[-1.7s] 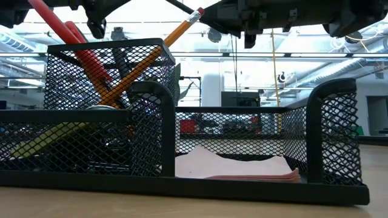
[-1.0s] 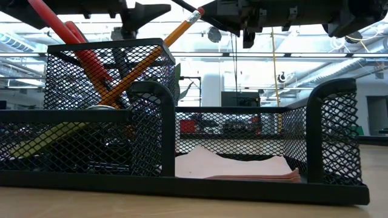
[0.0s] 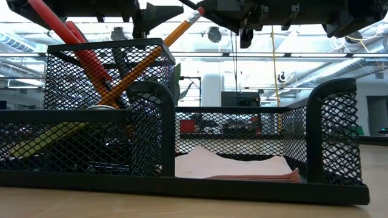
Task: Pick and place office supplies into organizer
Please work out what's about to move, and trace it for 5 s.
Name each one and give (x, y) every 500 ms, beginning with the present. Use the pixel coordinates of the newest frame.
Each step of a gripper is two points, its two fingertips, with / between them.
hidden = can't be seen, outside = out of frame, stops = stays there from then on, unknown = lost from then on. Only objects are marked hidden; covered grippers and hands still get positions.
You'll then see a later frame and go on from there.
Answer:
black pen: (187, 3) (188, 2) (189, 1) (178, 4) (150, 12) (122, 20) (108, 39) (116, 36) (122, 42) (112, 58) (104, 71)
robot's left gripper: (185, 7)/outside outside outside outside outside outside (101, 15)/(97, 10) (117, 7)/outside outside (134, 9)/outside outside
robot's right gripper: (199, 8)/(199, 10) (199, 6)/(199, 9) outside/(200, 7) outside outside outside outside/(229, 4) outside/(229, 4) outside/(236, 6) outside/(238, 5) (238, 16)/(237, 23)

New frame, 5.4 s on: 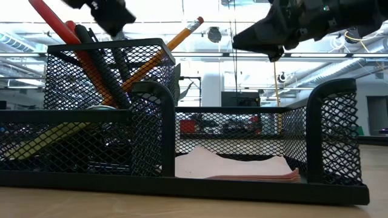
robot's left gripper: (134, 20)/outside (125, 51)/(121, 48) (128, 81)/(124, 79) (134, 89)/(131, 87) (141, 84)/(137, 84) (152, 104)/(145, 105) (138, 121)/(124, 123) (147, 131)/(134, 134) (156, 139)/(136, 144) (161, 129)/(143, 133) (146, 136)/(129, 137)
robot's right gripper: (235, 39)/(234, 44) (237, 54)/(237, 57) (255, 73)/(253, 77) (287, 45)/(281, 51) (289, 51)/(284, 58) (289, 51)/(284, 58) (290, 56)/(284, 63) (290, 61)/(285, 67) stops

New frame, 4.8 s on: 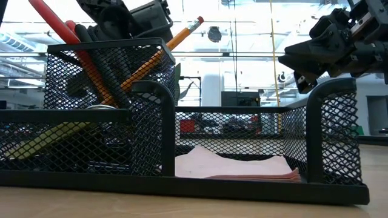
black pen: hidden hidden hidden hidden hidden (205, 129) (212, 119) (223, 101) (234, 84) (235, 81) (230, 82)
robot's left gripper: (150, 135)/(133, 137) (142, 137)/(125, 137) (139, 144)/(123, 145) (142, 155)/(129, 154) (149, 152)/(149, 152) (177, 142)/(176, 142) (210, 114)/(209, 114) (215, 106)/(215, 106) (223, 89)/(222, 87) (224, 85)/(224, 83) (219, 87)/(218, 85)
robot's right gripper: (290, 62)/(285, 69) (290, 62)/(285, 69) (290, 62)/(285, 69) (290, 61)/(285, 68) (290, 61)/(285, 68) (290, 61)/(285, 68) (290, 61)/(285, 68) (290, 61)/(285, 68) (286, 64)/(282, 69) (277, 41)/(274, 50) (282, 73)/(280, 84)

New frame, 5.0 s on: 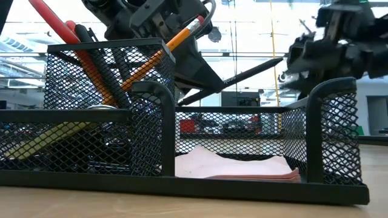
black pen: (230, 82) (228, 81) (228, 82) (227, 80) (227, 74) (226, 67) (228, 67) (228, 67) (229, 67) (221, 71) (208, 75)
robot's left gripper: (219, 87)/(218, 85) (215, 88)/(214, 86) (216, 88)/(214, 86) (213, 90)/(212, 88) (213, 83)/(212, 79) (209, 75)/(207, 70) (210, 73)/(209, 69) (210, 72)/(209, 67) (210, 71)/(209, 66) (206, 87)/(204, 75) (198, 68)/(196, 44)
robot's right gripper: (282, 73)/(280, 84) (264, 51)/(263, 74) (259, 40)/(257, 70) (258, 40)/(257, 72) (268, 55)/(268, 81) (259, 46)/(259, 72) (260, 52)/(261, 70) (258, 54)/(258, 72) (259, 58)/(259, 62) (254, 63)/(254, 67) (242, 75)/(242, 80)

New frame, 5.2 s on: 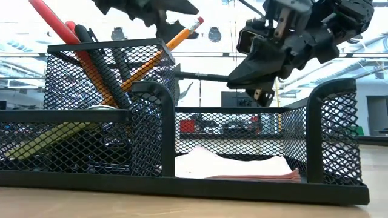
black pen: (202, 77) (190, 43) (188, 7) (192, 1) (193, 0) (193, 0) (193, 0) hidden hidden hidden hidden
robot's left gripper: (198, 37)/(197, 14) outside outside outside outside outside outside outside outside outside outside
robot's right gripper: (230, 79)/(230, 82) (208, 53)/(208, 55) (204, 19)/(204, 22) (205, 3)/(204, 7) (204, 8)/(203, 11) (204, 7)/(203, 11) (204, 9)/(203, 13) outside/(205, 9) outside/(218, 5) (239, 22)/(230, 34) (234, 74)/(229, 79)

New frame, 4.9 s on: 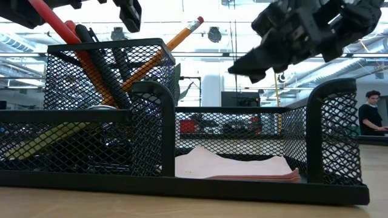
black pen: hidden hidden hidden hidden hidden hidden hidden (161, 75) (177, 38) (179, 30) (179, 29)
robot's left gripper: outside outside outside outside outside outside (168, 12)/(168, 2) (161, 17)/outside (147, 13)/outside (156, 21)/outside (158, 15)/outside
robot's right gripper: (234, 63)/(230, 69) (230, 128)/(222, 128) (206, 129)/(198, 125) (198, 146)/(191, 142) (187, 162)/(183, 158) (181, 155)/(181, 155) (171, 134)/(172, 134) (170, 81)/(171, 83) (192, 43)/(192, 45) (192, 34)/(192, 36) (192, 33)/(192, 35)

